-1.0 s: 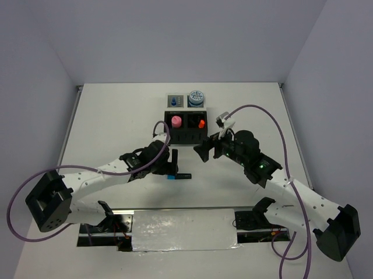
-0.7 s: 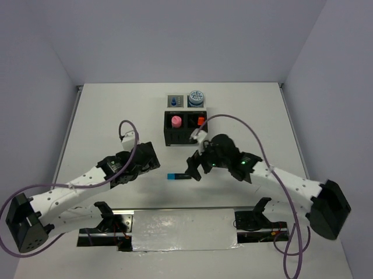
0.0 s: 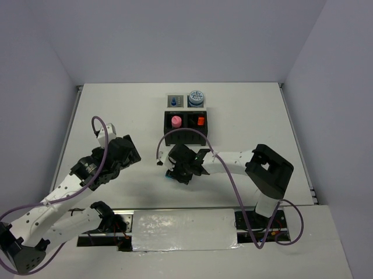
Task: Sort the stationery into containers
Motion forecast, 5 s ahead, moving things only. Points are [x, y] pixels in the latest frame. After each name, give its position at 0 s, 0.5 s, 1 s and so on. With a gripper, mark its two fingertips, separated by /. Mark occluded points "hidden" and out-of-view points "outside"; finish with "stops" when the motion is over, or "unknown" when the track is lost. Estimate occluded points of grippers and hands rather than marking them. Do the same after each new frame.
black highlighter with blue cap: [178, 177] [171, 168] [168, 155] [170, 149] [173, 149] [184, 126] hidden hidden [200, 125] stops
robot's left gripper: [116, 160]/[136, 152] [136, 153]/[153, 148] [160, 142]/[171, 142] [166, 142]/[170, 142] [173, 138]/[176, 139] [182, 117]/[185, 118] [200, 97]/[204, 98] [189, 103]/[204, 109] [159, 94]/[180, 96] [86, 141]/[111, 132] [74, 157]/[99, 149]
robot's right gripper: [180, 182]/[182, 175] [174, 173]/[177, 168] [163, 161]/[168, 158] [168, 156]/[173, 153] [170, 155]/[176, 151] [205, 143]/[223, 142] [221, 146]/[238, 146] [216, 147]/[235, 145] [223, 142]/[242, 141] [249, 139]/[274, 139] [266, 148]/[290, 148]

